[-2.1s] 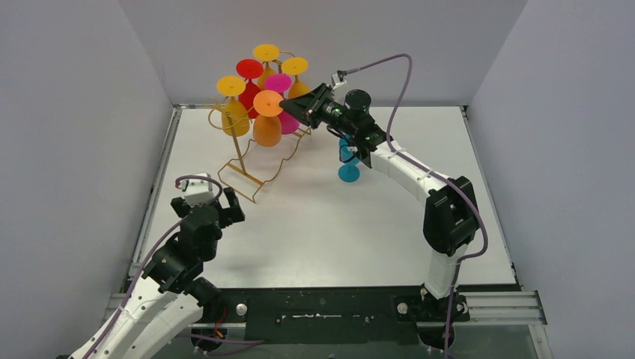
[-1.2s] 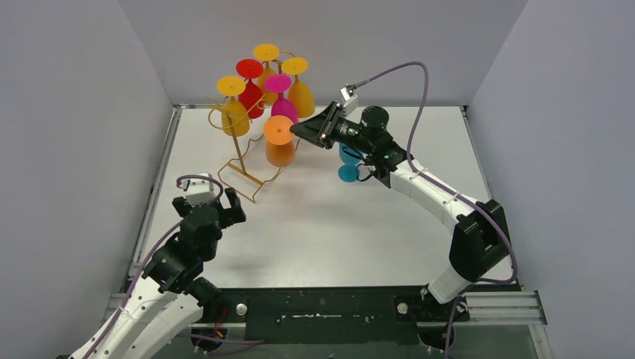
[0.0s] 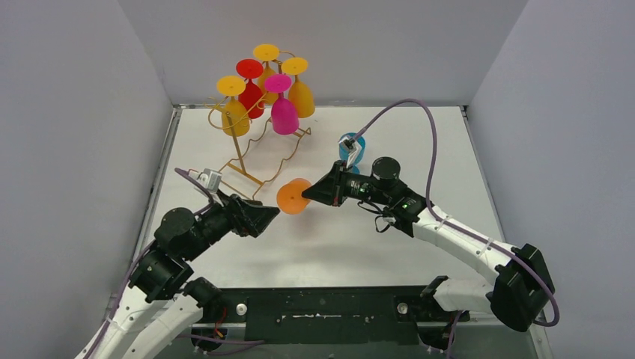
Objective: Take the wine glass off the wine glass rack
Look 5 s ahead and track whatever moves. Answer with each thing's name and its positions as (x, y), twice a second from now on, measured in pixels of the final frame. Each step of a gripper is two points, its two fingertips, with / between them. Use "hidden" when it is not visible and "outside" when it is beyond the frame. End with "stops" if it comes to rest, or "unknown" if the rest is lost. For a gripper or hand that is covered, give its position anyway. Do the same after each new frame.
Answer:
robot's left gripper: (262, 202)/(278, 207) (283, 210)/(289, 213) (285, 209)/(287, 210) (286, 207)/(286, 207) (292, 212)/(292, 212) (293, 212)/(295, 215) (295, 213)/(296, 214) (296, 215)/(297, 216) (293, 216)/(293, 217) (289, 222)/(290, 223) (293, 239)/(293, 241)
robot's right gripper: (303, 193)/(304, 192) (300, 193)/(301, 192) (299, 194)/(299, 193) (298, 198)/(298, 196) (296, 203)/(297, 202) (297, 205)/(298, 204) (295, 205)/(295, 203) (295, 204)/(295, 202) (296, 206)/(297, 198) (317, 176)/(326, 165) (313, 178)/(330, 169)

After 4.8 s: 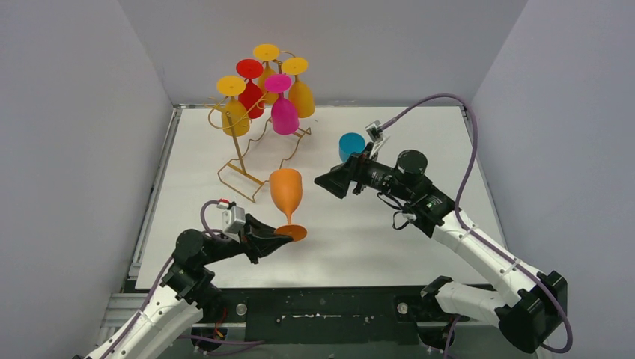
orange wine glass: (287, 198) (300, 208) (306, 214) (310, 218) (310, 219) (311, 220) (311, 221) (311, 221) (311, 220) (316, 208) (334, 198)
robot's left gripper: (292, 234)/(293, 236) (297, 248)/(297, 250) (298, 255)/(297, 257) (298, 258)/(298, 260) (298, 259)/(297, 261) (298, 260)/(297, 262) (298, 261)/(297, 263) (297, 262)/(297, 264) (297, 248)/(296, 265) (292, 228)/(295, 254) (254, 189)/(280, 207)
robot's right gripper: (315, 179)/(331, 169) (316, 178)/(328, 172) (314, 179)/(321, 175) (310, 190)/(312, 189) (308, 194)/(309, 194) (309, 195)/(309, 195) (310, 197)/(310, 197) (310, 199)/(310, 199) (310, 198)/(310, 198) (314, 192)/(314, 192) (323, 188)/(325, 187)

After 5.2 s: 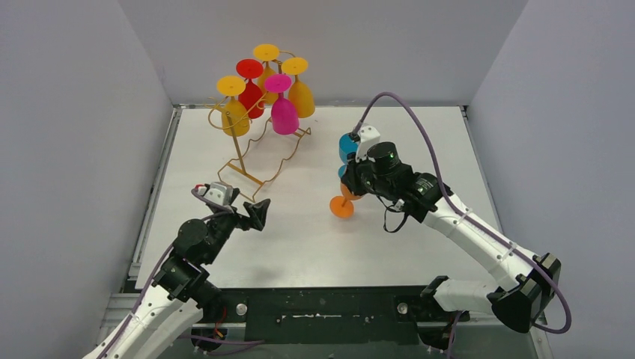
orange wine glass: (347, 195) (393, 180) (389, 173) (384, 166) (380, 159) stops
robot's left gripper: (239, 188)/(269, 198) (228, 192)/(259, 198) (222, 193)/(254, 197) (222, 192)/(254, 197) (223, 193)/(255, 198) (221, 194)/(253, 198) (221, 194)/(253, 198) (221, 195)/(253, 199) (216, 195)/(249, 197) stops
robot's right gripper: (342, 179)/(345, 178) (389, 164)/(392, 165) (381, 153)/(384, 154) (375, 149)/(377, 149) (372, 148)/(375, 148) (371, 147)/(374, 146) (371, 146)/(375, 145) (367, 146)/(374, 145) (356, 120)/(380, 119) (321, 104)/(340, 107) (295, 91)/(307, 99)

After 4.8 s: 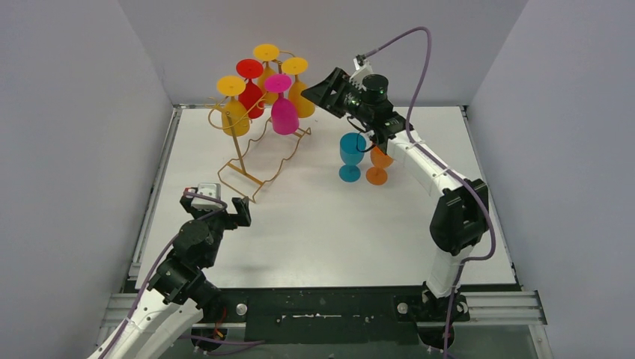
magenta wine glass: (283, 107) (283, 107) (283, 108) (282, 103) (279, 97) (280, 97) (282, 97) (283, 100) (283, 100) (286, 113) (291, 127)
robot's right gripper: (302, 94)/(314, 101) (286, 80)/(295, 87) (286, 84)/(290, 88) (287, 85)/(288, 86) (287, 84)/(288, 85) (289, 85)/(290, 86) (296, 82)/(297, 84) (297, 86)/(297, 88) (299, 87)/(299, 88) (300, 98)/(301, 100) (303, 118)/(304, 120)

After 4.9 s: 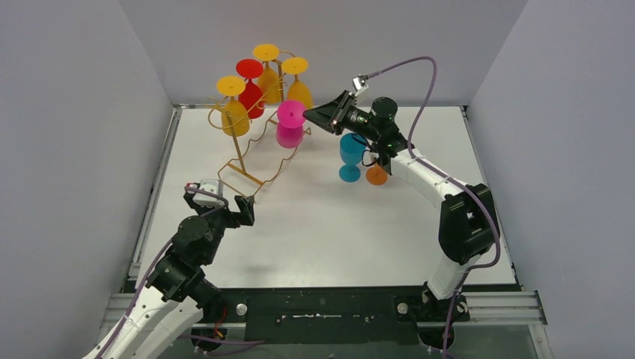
magenta wine glass: (291, 124) (291, 151) (294, 178) (293, 185) (290, 188) (289, 189) stops
robot's left gripper: (220, 192)/(252, 195) (237, 190)/(266, 200) (267, 199)/(286, 213) (281, 202)/(289, 212) (288, 202)/(291, 206) (284, 201)/(285, 203) (284, 202)/(285, 202) (288, 206)/(289, 207) (289, 207)/(292, 211) (292, 211)/(292, 212) (288, 216)/(289, 217)
robot's right gripper: (303, 114)/(304, 115) (300, 145)/(301, 145) (305, 182)/(306, 181) (306, 190)/(307, 189) (304, 189)/(305, 188) (303, 192)/(303, 191) (300, 197)/(301, 194) (298, 198)/(298, 197) (295, 198)/(295, 196) (295, 198)/(295, 197) (297, 203)/(299, 191)

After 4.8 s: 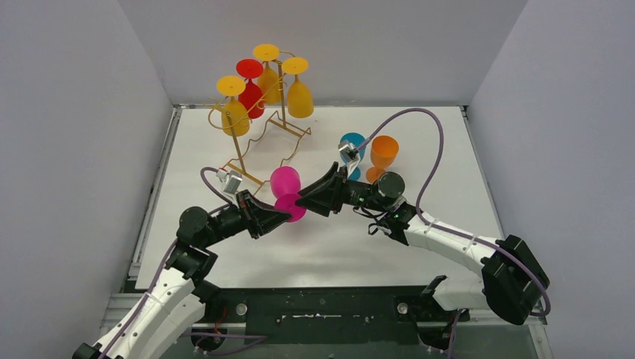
magenta wine glass: (287, 191) (293, 197) (299, 203) (304, 208) stops
robot's left gripper: (291, 213)/(291, 213) (285, 222)/(286, 224) (292, 236)/(292, 237) (296, 243)/(296, 245) (294, 247)/(294, 249) (294, 249)/(294, 251) (295, 251)/(294, 253) (295, 251)/(294, 253) (295, 251)/(294, 253) (295, 251)/(294, 253) (294, 243)/(294, 251)
robot's right gripper: (295, 201)/(297, 194) (304, 192)/(312, 175) (328, 163)/(347, 158) (320, 171)/(330, 165) (317, 178)/(322, 176) (309, 186)/(309, 185) (310, 186)/(309, 187) (310, 188)/(309, 188) stops

